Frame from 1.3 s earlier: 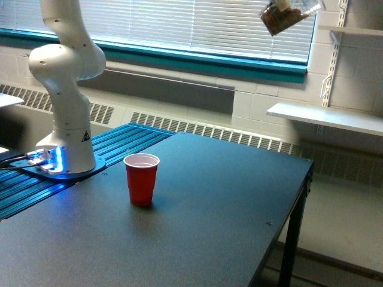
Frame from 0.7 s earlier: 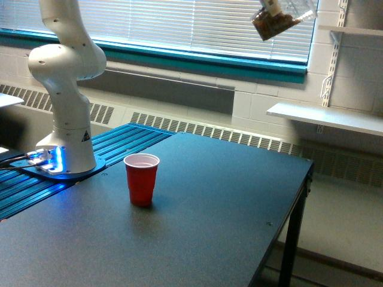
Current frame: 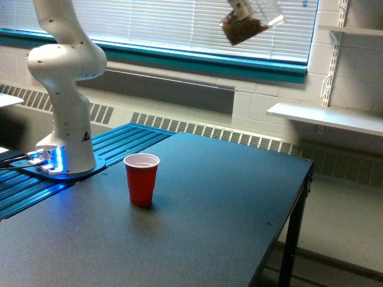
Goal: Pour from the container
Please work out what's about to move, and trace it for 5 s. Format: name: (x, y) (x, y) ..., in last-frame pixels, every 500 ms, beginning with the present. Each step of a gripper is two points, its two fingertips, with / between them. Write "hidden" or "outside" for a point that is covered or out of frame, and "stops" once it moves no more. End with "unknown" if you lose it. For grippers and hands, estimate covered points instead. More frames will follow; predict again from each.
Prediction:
clear plastic cup: (253, 19) (229, 27) (205, 36) (183, 46) (165, 59) (156, 75) (145, 81) (136, 83) (128, 86) (124, 89) (121, 92)
brown almonds: (242, 30) (217, 38) (193, 46) (171, 56) (153, 67) (144, 81) (133, 87) (126, 90) (119, 93) (117, 96) (116, 99)
gripper: (250, 25)/(251, 26) (222, 34)/(223, 35) (199, 41)/(200, 43) (180, 55)/(181, 56) (163, 65)/(165, 66) (154, 80)/(155, 81) (144, 85)/(145, 86) (134, 89)/(135, 90) (126, 92)/(127, 93) (120, 93)/(121, 93) (118, 95)/(119, 96)

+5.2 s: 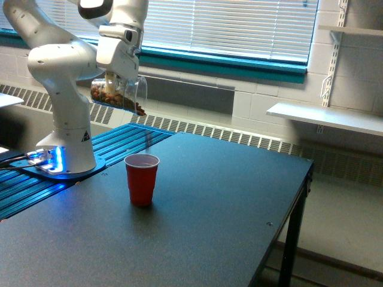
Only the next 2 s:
clear plastic cup: (120, 93) (117, 97) (113, 99) (112, 102) (112, 105)
brown almonds: (116, 100) (114, 103) (111, 106) (119, 114) hidden
gripper: (118, 97)/(119, 97) (116, 99)/(117, 99) (111, 100)/(112, 101) (110, 102)/(111, 102) (110, 106)/(111, 106)

